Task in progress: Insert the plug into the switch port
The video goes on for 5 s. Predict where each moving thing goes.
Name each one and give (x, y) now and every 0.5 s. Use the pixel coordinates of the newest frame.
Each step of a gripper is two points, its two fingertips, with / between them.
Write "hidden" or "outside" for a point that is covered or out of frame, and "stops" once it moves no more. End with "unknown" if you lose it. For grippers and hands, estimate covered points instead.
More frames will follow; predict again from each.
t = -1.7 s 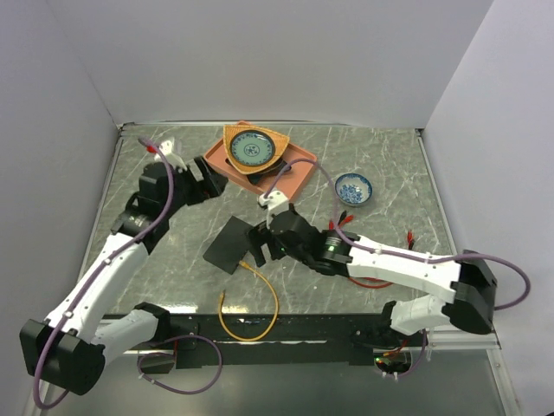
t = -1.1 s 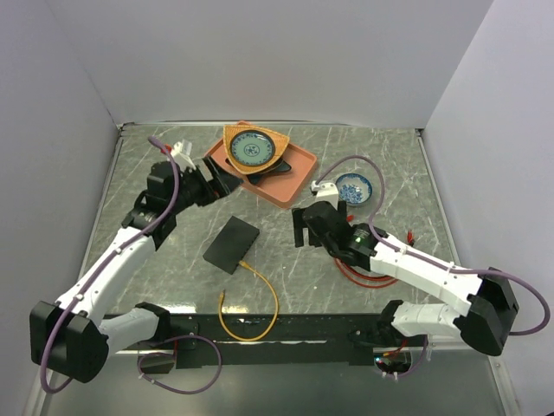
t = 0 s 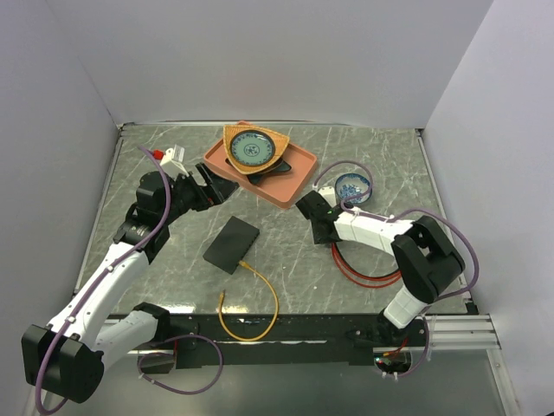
red ethernet cable: (370, 259) (369, 258) (368, 258) (364, 249) (363, 211) (349, 226) (332, 244) (322, 243) (315, 242) stops
red ethernet cable: (368, 262) (367, 261) (365, 261) (363, 260) (350, 253) stops
black ethernet cable: (369, 254) (368, 254) (367, 253) (360, 248) (338, 231) stops
robot's left gripper: (217, 190)/(237, 183) (216, 192)/(236, 185) (215, 192)/(235, 185) (212, 191)/(234, 184) (211, 191)/(233, 184) (211, 191)/(233, 184) (238, 194)/(253, 193) (263, 205)/(272, 209) (269, 208)/(276, 214) (284, 212)/(288, 215) (289, 214)/(290, 215)
robot's right gripper: (324, 238)/(335, 237) (327, 238)/(330, 238) (327, 236)/(327, 236) (326, 228)/(326, 228) (353, 186)/(353, 186) (337, 189)/(337, 189) (305, 242)/(305, 242) (294, 239)/(294, 239) stops

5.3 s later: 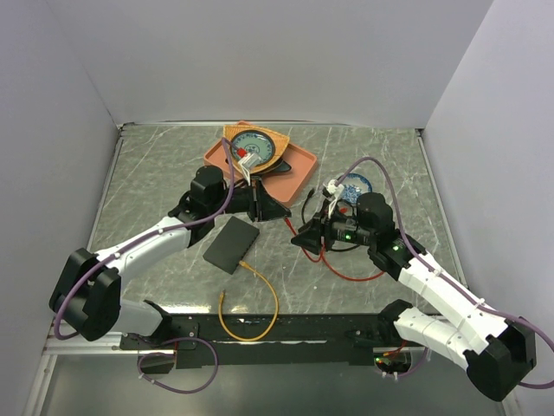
red ethernet cable: (317, 237) (313, 236) (306, 237) (305, 236) (309, 236) (325, 228) (352, 223) (333, 254) (321, 256) (319, 255) (313, 254)
robot's left gripper: (290, 212)/(290, 213) (286, 213)/(286, 213) (284, 214)/(284, 215) (285, 215)/(285, 215) (284, 211)/(286, 218) (263, 191)/(275, 207) (250, 191)/(272, 194) (214, 198)/(237, 191) (212, 223)/(232, 214) (218, 228)/(232, 221) (219, 231)/(231, 225)
robot's right gripper: (291, 240)/(298, 230) (284, 233)/(291, 221) (282, 231)/(284, 223) (280, 227)/(280, 223) (281, 226)/(281, 226) (297, 216)/(297, 215) (313, 218)/(314, 217) (284, 261)/(284, 260) (274, 264)/(274, 263) (264, 261)/(265, 261) (261, 261)/(262, 260)

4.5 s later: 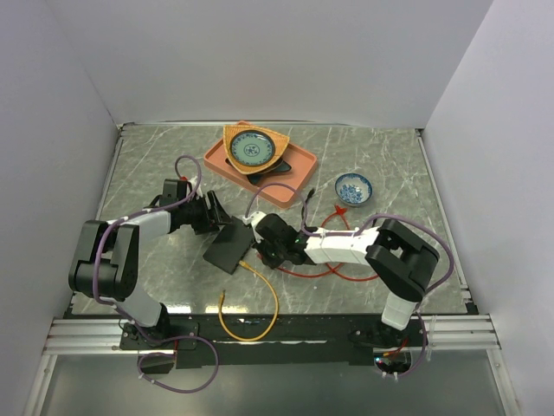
red ethernet cable: (319, 255) (313, 254) (307, 254) (304, 254) stops
robot's right gripper: (264, 261)/(265, 261) (261, 261)/(262, 260) (256, 261)/(257, 261) (256, 262)/(257, 261) (257, 263)/(258, 262) (258, 269)/(259, 268) (253, 266)/(254, 265) stops

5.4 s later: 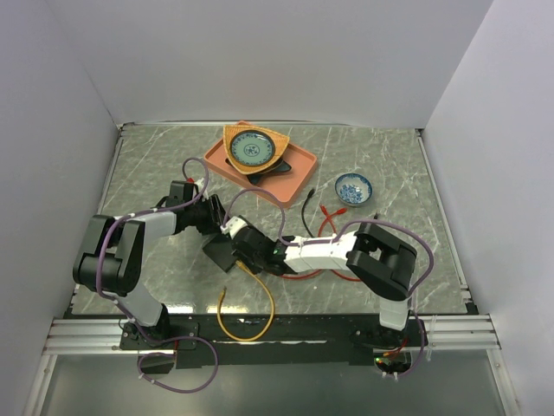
black network switch: (229, 244) (230, 242) (230, 241) (230, 238) (230, 235) (230, 233) stops
yellow ethernet cable: (247, 304) (243, 304) (241, 302) (240, 299) (238, 296) (237, 294) (237, 292) (239, 291) stops
robot's left gripper: (225, 230)/(235, 226) (225, 229)/(235, 225) (226, 227)/(236, 224) (227, 224)/(235, 221) (227, 222)/(234, 219) (226, 219)/(233, 217) (226, 217)/(231, 215) (222, 221)/(238, 215) (211, 228)/(234, 219) (199, 200)/(222, 193) (176, 190)/(199, 184)
robot's right gripper: (250, 261)/(251, 260) (250, 260)/(251, 259) (249, 259)/(250, 258) (248, 255)/(249, 254) (248, 252)/(249, 252) (246, 250)/(247, 249) (247, 248)/(248, 247) (248, 249)/(251, 247) (248, 249)/(267, 239) (264, 243)/(291, 232) (301, 236)/(330, 233)

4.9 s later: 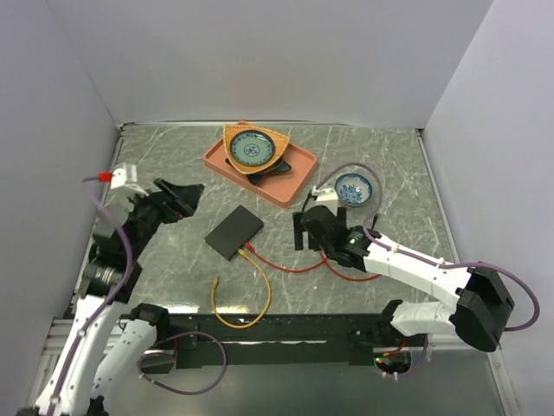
red ethernet cable: (349, 252) (349, 252) (349, 252) (347, 244) (366, 218) (388, 197) (345, 244) (339, 266) (339, 268) (340, 261) (334, 251)
robot's left gripper: (178, 190)/(201, 184) (164, 192)/(186, 182) (168, 193)/(190, 182) (168, 194)/(190, 183) (172, 194)/(194, 183) (177, 194)/(198, 182) (183, 195)/(204, 184) (186, 196)/(207, 184) (185, 196)/(206, 185) (185, 196)/(206, 185) (195, 195)/(216, 186)
robot's right gripper: (299, 236)/(328, 233) (311, 236)/(332, 237) (317, 231)/(329, 233) (319, 230)/(319, 230) (336, 189)/(336, 189) (378, 188)/(378, 188) (315, 239)/(315, 239) (295, 257)/(312, 250) (295, 250)/(305, 247) (302, 250)/(302, 250) (300, 233)/(300, 233)

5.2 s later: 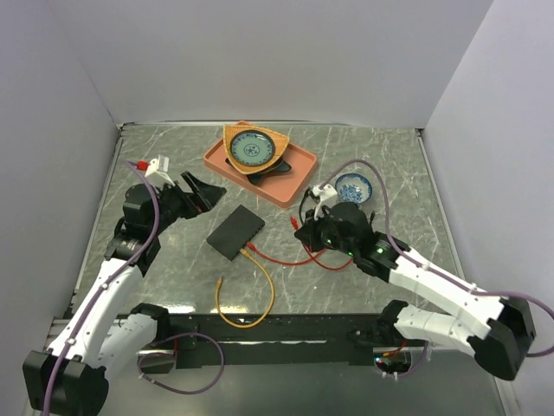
red ethernet cable: (331, 248) (316, 244) (307, 242) (305, 243) (306, 236) (305, 234) (304, 234) (301, 237) (303, 237) (302, 236) (297, 237)
robot's left gripper: (205, 195)/(224, 188) (248, 203)/(261, 206) (280, 218)/(286, 229) (288, 225)/(288, 226) (288, 226)/(288, 226) (288, 224)/(289, 224) (288, 222)/(288, 222) (285, 217)/(291, 225) (279, 208)/(293, 221) (246, 199)/(271, 201) (223, 206)/(247, 201)
robot's right gripper: (296, 233)/(296, 233) (290, 238)/(290, 238) (288, 241)/(288, 241) (287, 244)/(287, 244) (285, 245)/(296, 231) (285, 240)/(295, 229) (287, 234)/(287, 234) (288, 233)/(288, 233) (292, 234)/(292, 234) (290, 237)/(290, 237) (281, 245)/(281, 245)

